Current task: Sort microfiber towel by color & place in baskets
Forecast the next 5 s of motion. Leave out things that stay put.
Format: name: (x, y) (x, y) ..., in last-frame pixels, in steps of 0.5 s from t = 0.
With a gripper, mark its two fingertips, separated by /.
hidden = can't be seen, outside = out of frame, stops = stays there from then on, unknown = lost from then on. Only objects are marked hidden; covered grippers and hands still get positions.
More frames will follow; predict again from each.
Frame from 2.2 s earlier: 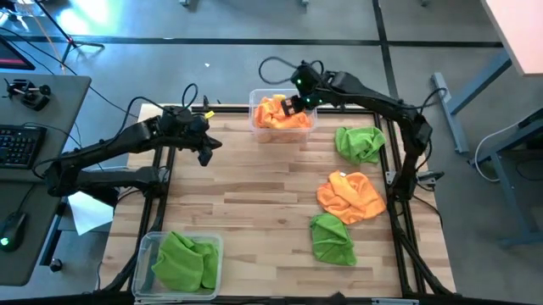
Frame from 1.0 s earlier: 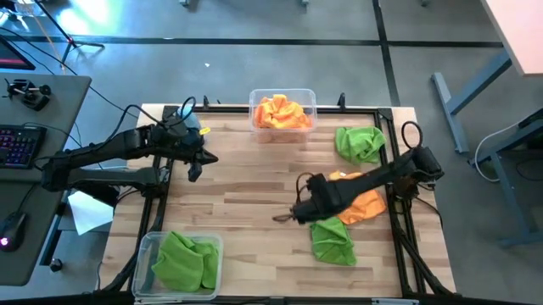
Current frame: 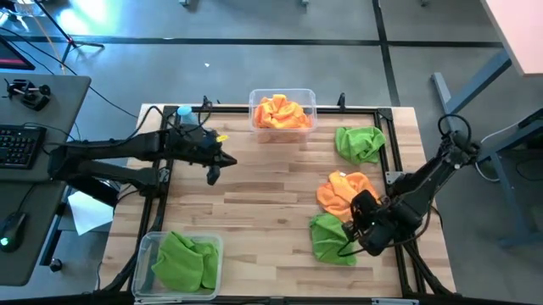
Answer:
green microfiber towel: (332, 239) (332, 239) (332, 239) (332, 235) (327, 212) (303, 196) (291, 202) (277, 195) (258, 194) (224, 211) (195, 230)
robot's left gripper: (237, 162)/(237, 162) (255, 182)/(255, 182) (259, 188)/(259, 188) (259, 199)/(259, 199) (271, 193)/(271, 194) (278, 172)/(278, 187) (286, 174)/(285, 191) (285, 186)/(285, 187) (261, 180)/(261, 180) (227, 190)/(227, 190) (187, 229)/(187, 229)
robot's right gripper: (353, 216)/(353, 216) (340, 226)/(343, 222) (337, 235)/(341, 228) (334, 229)/(334, 228) (331, 190)/(331, 190) (310, 184)/(310, 184) (282, 180)/(282, 180) (280, 174)/(280, 174) (305, 179)/(307, 173) (321, 178)/(324, 173) (322, 185)/(325, 182)

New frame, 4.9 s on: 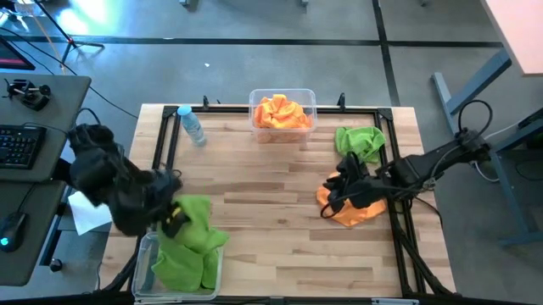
green microfiber towel: (197, 225) (187, 250) (182, 262) stops
robot's left gripper: (191, 218)/(191, 218) (171, 266)/(171, 266) (163, 294)/(163, 294) (186, 260)/(186, 260) (196, 272)/(196, 272) (199, 269)/(201, 271) (192, 266)/(198, 270) (184, 260)/(189, 263) (201, 254)/(205, 260) (196, 255)/(200, 261) (182, 254)/(185, 260)
robot's right gripper: (324, 184)/(327, 180) (315, 196)/(318, 194) (316, 206)/(318, 203) (322, 210)/(324, 207) (323, 212)/(326, 210) (323, 212)/(326, 210) (323, 212)/(326, 209) (323, 210)/(326, 207) (323, 208)/(326, 205) (318, 211)/(321, 209) (299, 233)/(302, 230)

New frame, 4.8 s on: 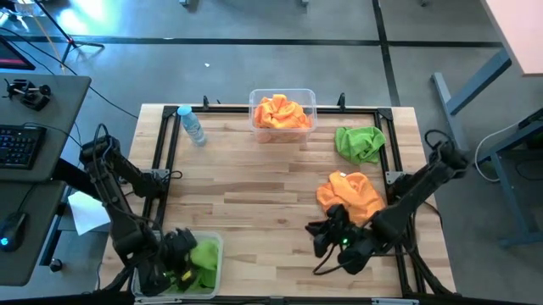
orange microfiber towel: (350, 197) (350, 197) (350, 197) (350, 197) (350, 197) (350, 197) (350, 197) (350, 198) (350, 198) (346, 192) (322, 159)
robot's left gripper: (195, 262)/(198, 268) (187, 259)/(190, 266) (194, 254)/(197, 261) (189, 253)/(195, 266) (182, 261)/(184, 275) (188, 259)/(189, 273) (219, 227)/(221, 241) (253, 193)/(257, 207) (263, 174)/(266, 188) (260, 167)/(263, 181) (245, 135)/(246, 149)
robot's right gripper: (306, 226)/(309, 224) (294, 236)/(296, 233) (293, 235)/(295, 232) (293, 235)/(295, 232) (294, 235)/(296, 231) (295, 234)/(297, 230) (299, 226)/(302, 223) (328, 205)/(329, 204) (343, 188)/(349, 184) (342, 201)/(350, 197) (334, 188)/(335, 188)

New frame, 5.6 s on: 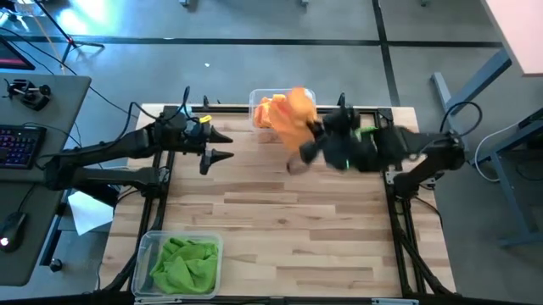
orange microfiber towel: (294, 119) (290, 118) (286, 116) (282, 115) stops
robot's right gripper: (311, 124)/(311, 124) (293, 85)/(293, 85) (286, 105)/(286, 105) (280, 120)/(280, 120) (281, 126)/(282, 126) (280, 109)/(287, 107) (306, 108)/(314, 104) (336, 144)/(340, 142) (355, 161)/(359, 161) (353, 155)/(357, 155) (351, 151)/(361, 151)

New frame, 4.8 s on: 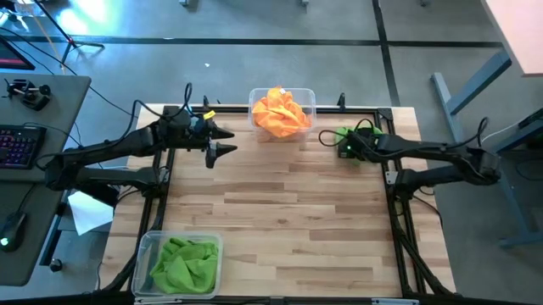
green microfiber towel: (359, 144) (343, 152) (325, 159) (294, 166) (272, 182) (264, 181) (257, 181) (253, 181) stops
robot's left gripper: (235, 136)/(237, 147) (237, 142)/(239, 154) (237, 144)/(240, 159) (265, 152)/(269, 167) (278, 162)/(280, 178) (279, 169)/(281, 182) (270, 169)/(270, 170) (259, 170)/(259, 170) stops
robot's right gripper: (352, 150)/(359, 150) (347, 155)/(350, 154) (334, 144)/(334, 144) (302, 149)/(302, 149) (277, 167)/(277, 167) (271, 172)/(271, 172) (276, 168)/(277, 165) (310, 180)/(310, 179) (330, 191)/(330, 191) (329, 182)/(329, 182) (336, 180)/(336, 180)

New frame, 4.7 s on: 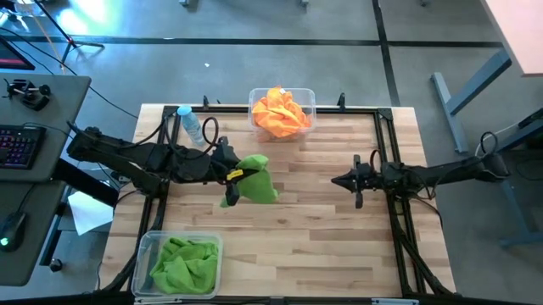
green microfiber towel: (252, 182) (251, 184) (246, 189) (206, 215) (178, 249) (170, 267) stops
robot's left gripper: (259, 168)/(259, 168) (259, 170)/(259, 170) (257, 176)/(257, 176) (220, 200)/(220, 200) (182, 245)/(182, 245) (175, 251)/(175, 251) (185, 255)/(185, 255) (186, 256)/(187, 257) (182, 254)/(189, 258) (175, 249)/(181, 253) (174, 252)/(180, 257)
robot's right gripper: (331, 181)/(331, 181) (342, 175)/(342, 175) stops

